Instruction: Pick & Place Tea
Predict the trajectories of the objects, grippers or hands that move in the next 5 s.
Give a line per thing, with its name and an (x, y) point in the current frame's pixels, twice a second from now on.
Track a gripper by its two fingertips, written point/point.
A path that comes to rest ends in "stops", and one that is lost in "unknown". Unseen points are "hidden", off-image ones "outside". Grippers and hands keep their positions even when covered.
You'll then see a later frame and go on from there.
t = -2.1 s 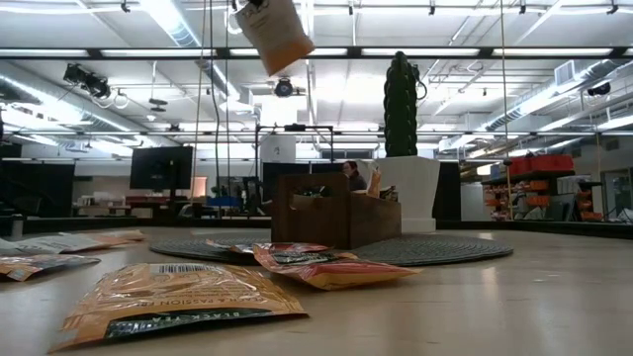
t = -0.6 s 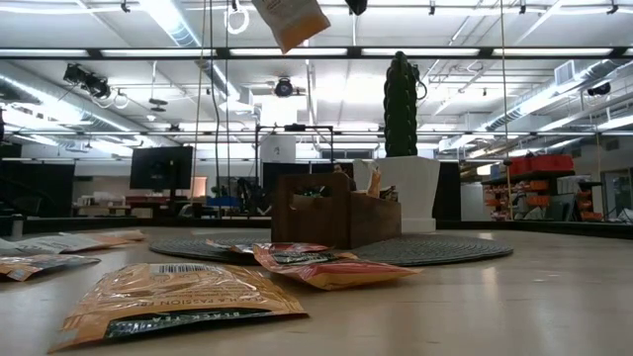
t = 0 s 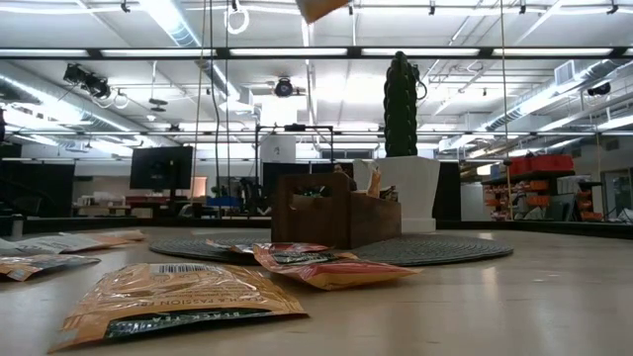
robot's left gripper: outside outside outside outside outside outside outside outside outside (305, 6)/outside (320, 5)/outside

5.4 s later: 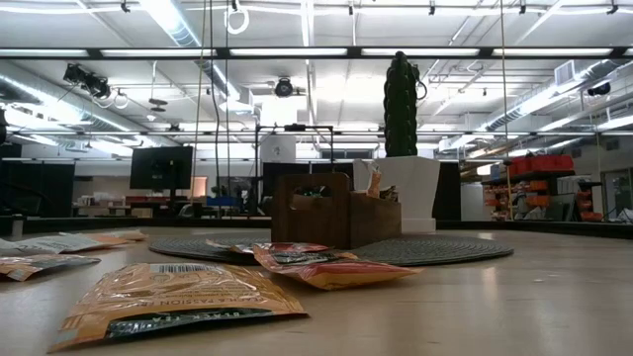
white and orange tea packet: hidden hidden (364, 7) (346, 46) (343, 110) (357, 141) (359, 163) (360, 178) (362, 186) (363, 191) (363, 192)
robot's left gripper: outside outside outside outside outside outside outside outside outside outside (143, 34)/(139, 28)
robot's right gripper: outside outside outside (346, 32)/(346, 32) (352, 102)/(352, 102) (363, 123)/(363, 123) (363, 146)/(363, 146) (363, 165)/(363, 165) (378, 168)/(383, 169) (359, 161)/(382, 166) (332, 104)/(353, 114)

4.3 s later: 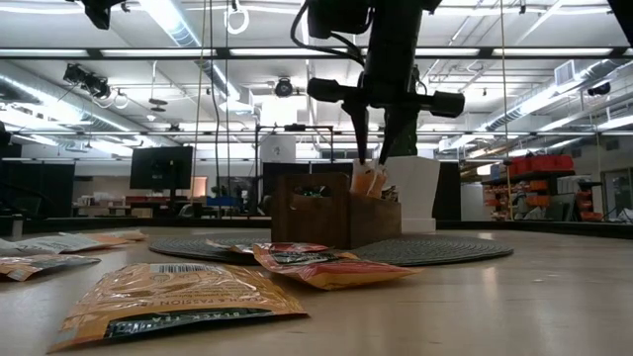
white and orange tea packet: (107, 236) (107, 236) (107, 236) (107, 236) (107, 236) (106, 236) (103, 233) (123, 208) (179, 133) (236, 7) hidden
robot's left gripper: outside (150, 2)/outside (143, 53)/(136, 47) (146, 136)/(145, 129) (132, 190)/(143, 182) (124, 224)/(141, 218) (119, 234)/(128, 232) (132, 232)/(133, 231) (206, 135)/(206, 134) outside outside
robot's right gripper: (363, 166)/(379, 169) (338, 124)/(362, 133) (333, 92)/(352, 102) (335, 90)/(352, 99) (341, 73)/(356, 83) (343, 71)/(357, 80) (344, 72)/(358, 81) (344, 73)/(358, 81) (331, 49)/(345, 61) outside outside

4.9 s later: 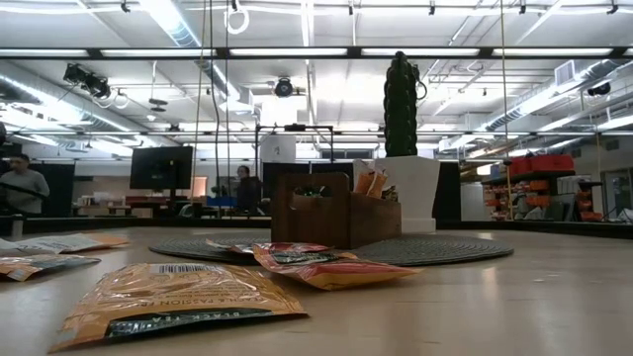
white and orange tea packet: hidden hidden hidden hidden hidden hidden hidden hidden (356, 87) (362, 142) (367, 167)
robot's left gripper: outside outside outside outside outside outside outside outside (226, 11)/(228, 8) (225, 14)/(227, 11) (224, 16)/(226, 13)
robot's right gripper: outside outside outside outside outside outside outside (341, 7)/(341, 7) (359, 77)/(359, 77) (365, 132)/(365, 132) (369, 153)/(369, 153)

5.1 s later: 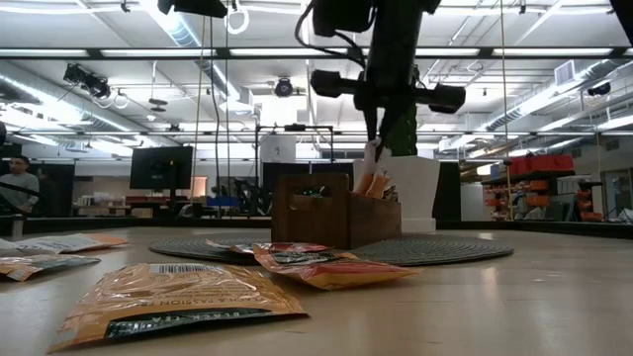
white and orange tea packet: (368, 172) (360, 183) (360, 189) stops
white and orange tea packet: (65, 243) (65, 243) (65, 243) (65, 243) (65, 243) (65, 243) (65, 243) (65, 243) (68, 243) (79, 243) (119, 151)
robot's left gripper: (224, 16)/(226, 13) (223, 17)/(225, 14) (222, 19)/(224, 17) (215, 30)/(216, 27) (191, 30)/(186, 24) (140, 28)/(127, 19) (55, 138)/(31, 133) (44, 208)/outside (44, 245)/outside (68, 247)/(67, 248) (83, 141)/(83, 141)
robot's right gripper: (373, 159)/(373, 159) (365, 168)/(366, 169) (358, 167)/(378, 171) (340, 136)/(369, 145) (342, 84)/(364, 95) (361, 57)/(378, 68) (369, 56)/(383, 66) (370, 55)/(384, 65) (371, 54)/(384, 64) (370, 54)/(384, 64) (369, 48)/(382, 60)

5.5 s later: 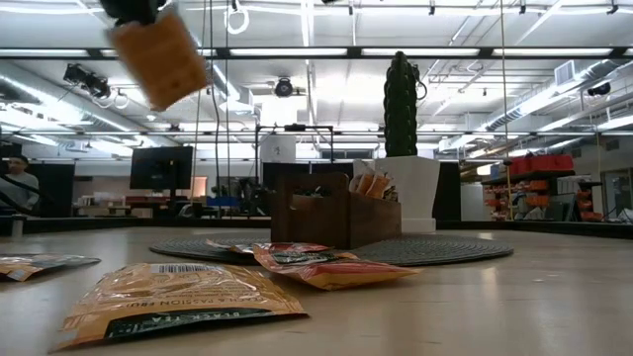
white and orange tea packet: (159, 58) (227, 11) (255, 2) (259, 2) (272, 2) (289, 1) hidden hidden hidden hidden hidden
robot's left gripper: (146, 26)/(146, 26) outside outside outside outside outside outside outside outside outside (221, 5)/(221, 5)
robot's right gripper: outside/(324, 4) outside outside outside outside outside outside outside outside outside outside

